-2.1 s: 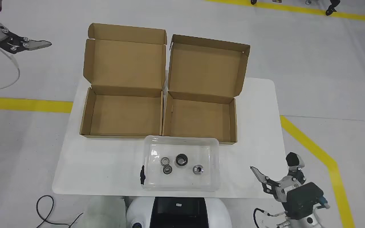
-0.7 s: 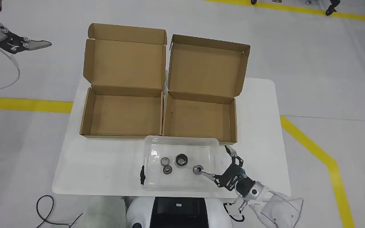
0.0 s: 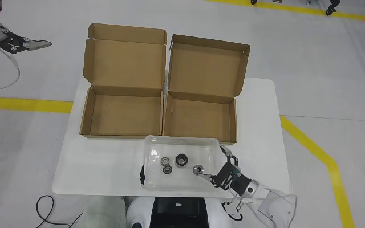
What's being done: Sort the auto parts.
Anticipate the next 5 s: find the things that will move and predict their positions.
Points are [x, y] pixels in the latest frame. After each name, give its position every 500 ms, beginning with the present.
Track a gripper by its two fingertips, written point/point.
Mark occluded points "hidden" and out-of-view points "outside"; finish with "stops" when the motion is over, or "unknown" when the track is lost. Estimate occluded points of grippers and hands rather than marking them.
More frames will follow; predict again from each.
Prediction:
large dark cylindrical bearing: [181, 160] [181, 160] [181, 160] [181, 160] [181, 160] [180, 159] [177, 152] [173, 138] [169, 122] [171, 112] [177, 111]
robot's right gripper: [197, 176]/[221, 145] [179, 178]/[194, 142] [174, 173]/[183, 145] [177, 179]/[186, 148] [175, 176]/[183, 149] [176, 167]/[180, 155] [170, 161]/[175, 148] [167, 148]/[173, 132] [160, 131]/[168, 112] [160, 121]/[170, 99] [167, 124]/[179, 103]

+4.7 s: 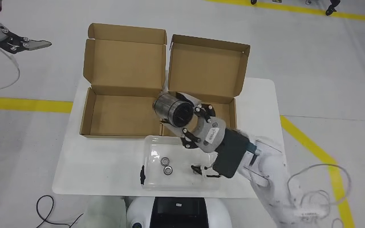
large dark cylindrical bearing: [173, 110] [179, 111] [183, 114] [183, 121] [183, 122] [183, 120] [183, 118] hidden hidden hidden [184, 120]
robot's right gripper: [162, 123]/[174, 100] [170, 121]/[182, 102] [173, 121]/[184, 107] [173, 128]/[182, 116] [177, 128]/[185, 118] [174, 121]/[182, 112] [176, 121]/[184, 113] [173, 125]/[188, 110] [169, 126]/[190, 102] [169, 144]/[189, 111] [181, 176]/[190, 140]

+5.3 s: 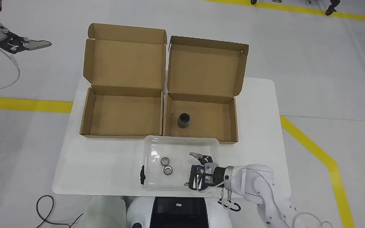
small silver metal cylinder: hidden hidden hidden hidden hidden [177, 151] [167, 128] [170, 109] [167, 108] [173, 111] [180, 115]
robot's right gripper: [186, 187]/[192, 152] [190, 185]/[196, 154] [193, 185]/[197, 158] [195, 180]/[198, 162] [194, 170]/[195, 164] [171, 160]/[173, 153] [165, 132]/[168, 124] [165, 113]/[168, 102] [163, 115]/[167, 102] [163, 119]/[167, 109] [175, 120]/[179, 113]

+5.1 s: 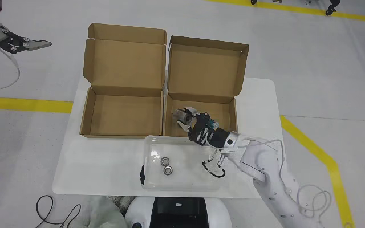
small silver metal cylinder: [182, 116] hidden hidden [199, 120] [199, 120] [198, 120] hidden hidden [198, 120] stops
robot's right gripper: [178, 120]/[181, 114] [190, 119]/[194, 115] [196, 120]/[200, 116] [197, 123]/[200, 120] [196, 122]/[200, 119] [192, 124]/[203, 112] [186, 123]/[198, 107] [165, 151]/[175, 126] [161, 170]/[168, 146] [160, 170]/[167, 147] [159, 176]/[167, 148]

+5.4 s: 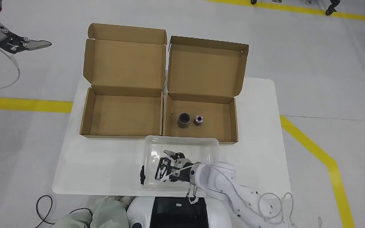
tapered roller bearing: hidden hidden hidden hidden hidden hidden hidden [155, 143] [157, 121] [148, 101] [140, 90]
robot's right gripper: [160, 175]/[167, 151] [160, 171]/[165, 154] [159, 172]/[164, 155] [162, 170]/[167, 154] [162, 170]/[166, 154] [163, 161]/[164, 158] [156, 158]/[157, 156] [153, 148]/[154, 145] [155, 125]/[156, 122] [146, 107]/[147, 103] [138, 95]/[140, 89]

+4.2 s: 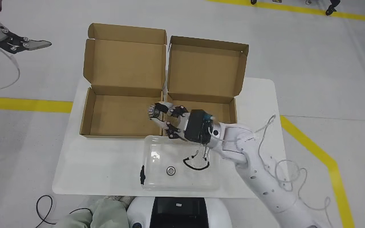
tapered roller bearing: [154, 112] [144, 92] [137, 88] [139, 103] [141, 112] [142, 117] hidden hidden hidden hidden hidden
robot's right gripper: [152, 117]/[153, 113] [141, 99]/[143, 94] [134, 97]/[137, 91] [135, 110]/[137, 105] [138, 118]/[139, 114] [139, 121]/[140, 118] [139, 123]/[140, 120] [136, 124]/[137, 121] [139, 122]/[141, 117] [128, 121]/[134, 108] [116, 137]/[120, 118]

